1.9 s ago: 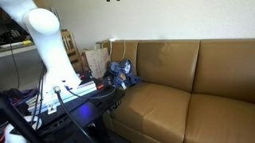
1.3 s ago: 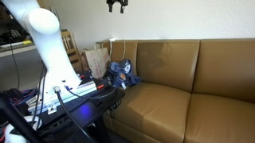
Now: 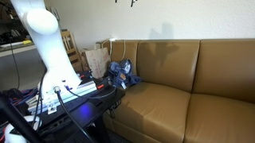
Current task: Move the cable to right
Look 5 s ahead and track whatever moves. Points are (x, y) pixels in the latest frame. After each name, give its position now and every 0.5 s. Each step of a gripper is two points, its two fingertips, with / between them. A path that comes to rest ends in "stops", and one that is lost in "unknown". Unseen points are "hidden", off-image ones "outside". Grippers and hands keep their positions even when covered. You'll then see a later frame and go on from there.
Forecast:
gripper: (131, 5)/(117, 2) (113, 16)/(101, 10) (107, 14)/(95, 7) (105, 27)/(97, 22) (100, 32)/(95, 29) (101, 32)/(96, 29) (107, 34)/(105, 36) (102, 34)/(100, 37) (103, 35)/(101, 38) (107, 38)/(104, 42) (108, 39)/(104, 42)

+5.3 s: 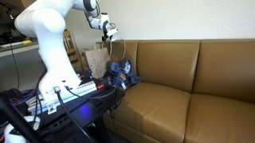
gripper: (111, 40)/(106, 43) (109, 37)/(104, 42) (109, 38)/(107, 44) (112, 31)/(111, 38) (113, 35)/(110, 41) (118, 36)/(114, 41) (118, 35)/(112, 38) (118, 35)/(111, 37) (117, 35)/(110, 36) (116, 37)/(109, 38) (115, 40)/(108, 41)

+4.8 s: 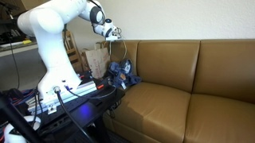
gripper: (115, 40)/(108, 41) (114, 40)/(107, 41) (110, 38)/(106, 39) (110, 36)/(109, 37) (110, 36)/(109, 37) (111, 36)/(106, 37) (111, 37)/(105, 39) (109, 37)/(104, 39) (109, 38)/(107, 39) (110, 39)/(110, 39) (112, 37)/(112, 37)

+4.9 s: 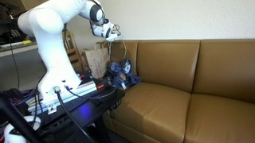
gripper: (111, 38)/(111, 38) (113, 28)/(113, 28) (115, 40)/(111, 41) (116, 40)/(110, 40) (116, 38)/(109, 38) (114, 40)/(107, 40) (112, 39)/(105, 39) (106, 38)/(102, 39) (108, 38)/(108, 38) (112, 37)/(111, 37) (115, 28)/(115, 28)

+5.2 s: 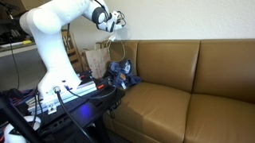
gripper: (117, 23)/(117, 23) (117, 19)/(117, 19) (120, 23)/(116, 24) (124, 28)/(118, 28) (123, 30)/(116, 29) (122, 31)/(116, 30) (121, 33)/(114, 32) (120, 34)/(113, 33) (118, 36)/(112, 34) (121, 35)/(113, 34) (119, 41)/(112, 40)

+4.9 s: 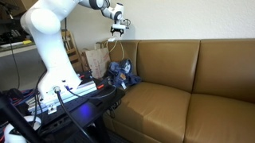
gripper: (120, 37)/(113, 36) (116, 51)/(109, 51) (116, 51)/(109, 51) (116, 51)/(112, 50) (116, 51)/(115, 51) (116, 51)/(115, 51) (115, 52)/(112, 50) (115, 52)/(109, 50) (115, 52)/(109, 51) (115, 52)/(109, 51) (106, 46)/(100, 45)

